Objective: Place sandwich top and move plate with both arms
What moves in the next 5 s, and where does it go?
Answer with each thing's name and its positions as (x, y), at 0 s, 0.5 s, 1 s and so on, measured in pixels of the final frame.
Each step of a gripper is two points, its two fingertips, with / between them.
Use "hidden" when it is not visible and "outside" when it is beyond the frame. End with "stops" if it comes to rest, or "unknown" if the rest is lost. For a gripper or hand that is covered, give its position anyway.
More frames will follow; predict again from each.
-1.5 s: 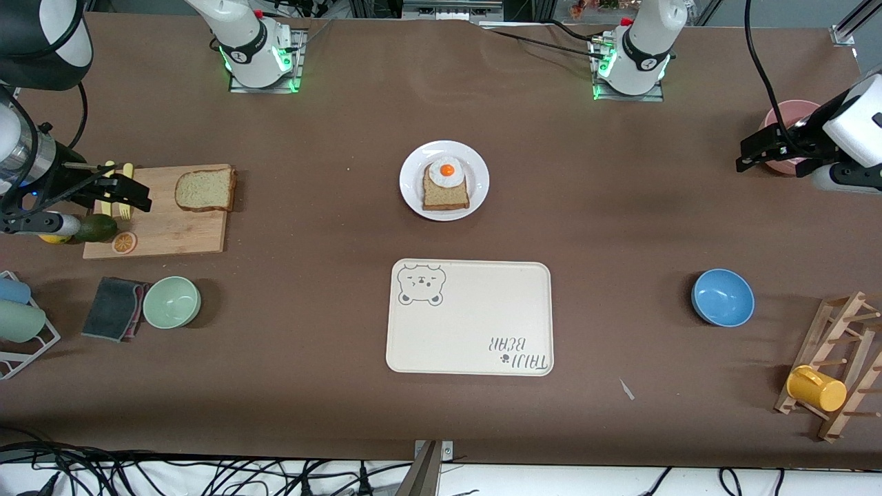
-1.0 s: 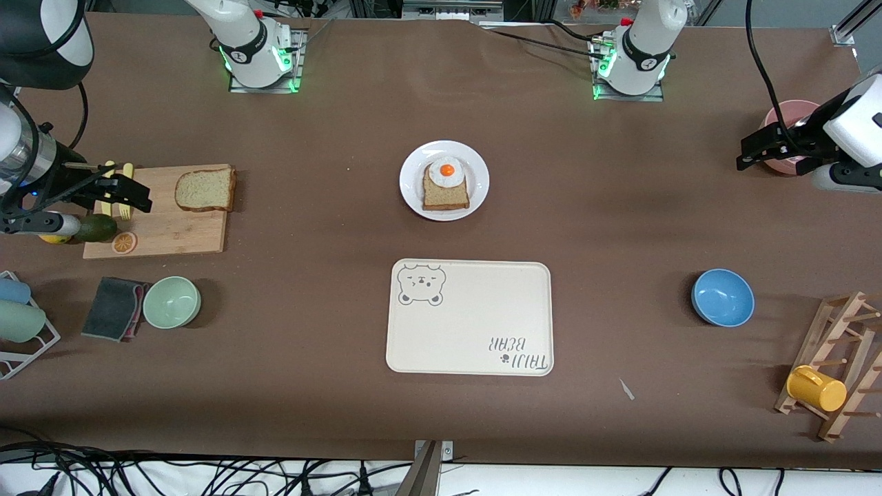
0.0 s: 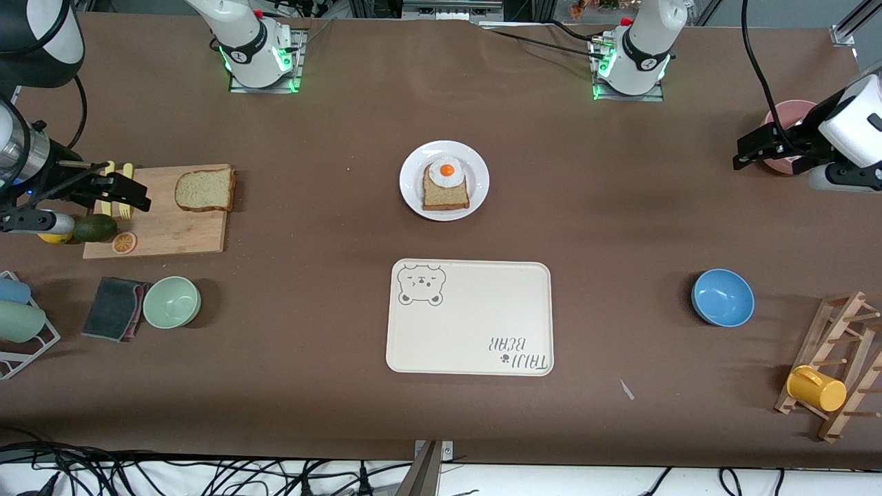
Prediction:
plain bread slice (sandwich top): (205, 190) (205, 190) (205, 190) (205, 190) (205, 190) (205, 190) (205, 190) (205, 190) (205, 190) (218, 187) (257, 176)
robot's left gripper: (737, 163)/(792, 168) (737, 163)/(792, 167) (736, 163)/(791, 167) (736, 163)/(791, 167) (734, 162)/(788, 167) (733, 161)/(787, 165) (732, 160)/(787, 165) (731, 160)/(786, 165) (731, 160)/(786, 165) (724, 159)/(779, 164) (718, 159)/(772, 163)
robot's right gripper: (96, 203)/(146, 206) (96, 203)/(146, 206) (96, 203)/(146, 206) (99, 203)/(150, 206) (128, 198)/(175, 199) (191, 216)/(232, 217) (206, 195)/(244, 198) (206, 189)/(243, 193) (205, 186)/(237, 192) (215, 190)/(224, 191) (227, 184)/(232, 185)

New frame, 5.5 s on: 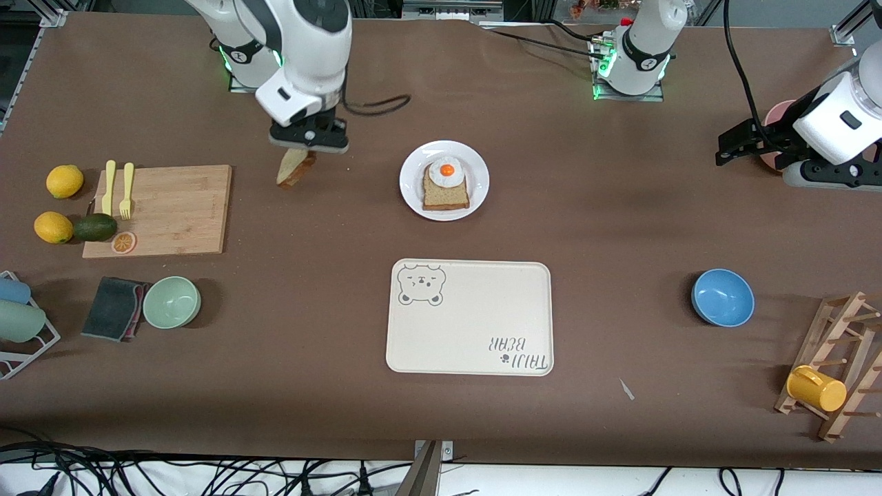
plain bread slice (sandwich top): (294, 165) (371, 154) (408, 159) (420, 174) (430, 181) (431, 182) (434, 181) stops
robot's left gripper: (720, 159)/(774, 163) (725, 160)/(780, 163) (725, 160)/(780, 163) (725, 160)/(780, 163) (725, 160)/(780, 163) (727, 156)/(782, 159) (736, 156)/(790, 158) (721, 167)/(772, 169) (712, 190)/(762, 191) (683, 198)/(728, 199) (635, 202)/(676, 206)
robot's right gripper: (303, 147)/(308, 148) (375, 134)/(380, 134) (416, 141)/(420, 140) (428, 160)/(432, 161) (437, 167)/(441, 168) (439, 168)/(443, 168) (432, 160)/(457, 163) (360, 155)/(405, 157) (220, 171)/(269, 178) (128, 180)/(177, 189) (69, 157)/(124, 164)

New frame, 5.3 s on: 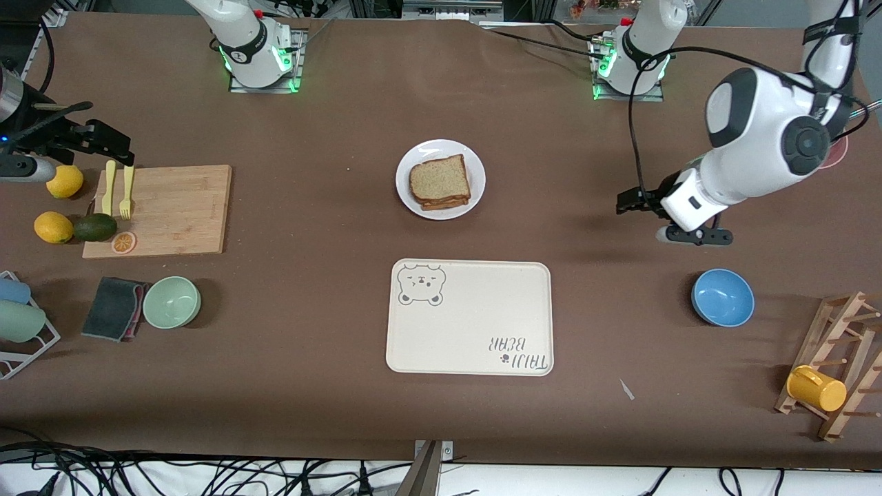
robot's left gripper: (617, 209)/(655, 213) (563, 218)/(598, 223) (514, 218)/(546, 221) (498, 198)/(526, 200) (478, 179)/(505, 181) (485, 179)/(497, 179) (474, 175)/(500, 179) (472, 176)/(493, 182) (468, 173)/(486, 178) (469, 170)/(487, 175) (469, 168)/(481, 171)

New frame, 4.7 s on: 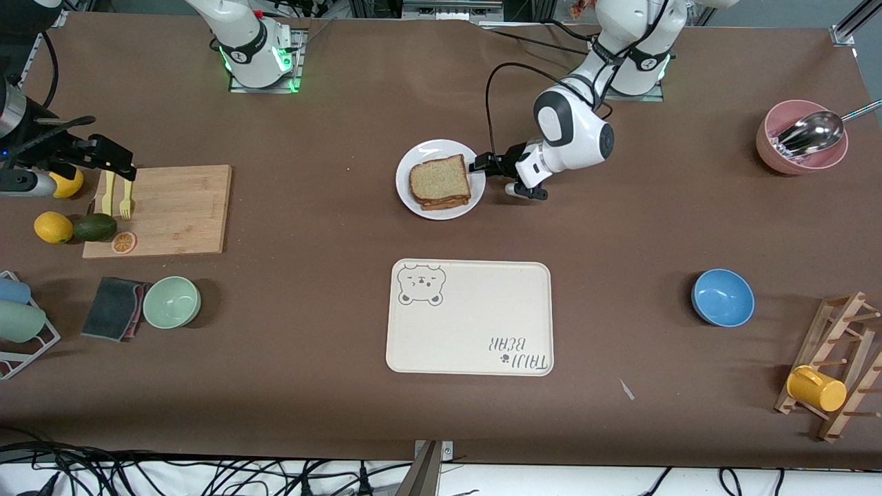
plain bread slice (sandwich top): (440, 179) (440, 179) (439, 179) (437, 180) (434, 180) (425, 190) (427, 199) (435, 230) (447, 286) (443, 299) (444, 306)
white round plate: (441, 179) (441, 179) (440, 179) (439, 180) (437, 180) (430, 189) (429, 198) (435, 228) (446, 284) (443, 296) (444, 303)
bread slice (sandwich base): (442, 189) (442, 189) (442, 189) (440, 189) (437, 190) (429, 198) (430, 207) (438, 238) (450, 295) (445, 307) (446, 314)
robot's left gripper: (469, 168)/(484, 172) (468, 166)/(479, 169) (464, 163)/(475, 166) (466, 164)/(469, 165) (465, 164)/(467, 165) (458, 172)/(459, 173) (460, 180)/(462, 181) (466, 207)/(467, 207) (479, 264)/(479, 264) (472, 273)/(473, 273) (472, 280)/(473, 280)

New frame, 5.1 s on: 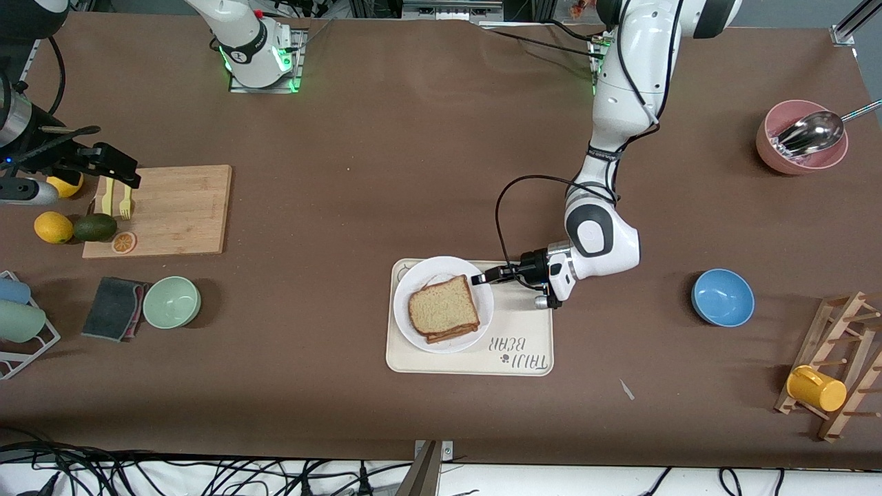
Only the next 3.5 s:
robot's left gripper: (471, 281)/(473, 281) (475, 285)/(481, 285) (496, 280)/(507, 281) (529, 249)/(550, 254) (578, 231)/(599, 236) (631, 221)/(664, 235) (689, 193)/(733, 211) (687, 160)/(734, 159)

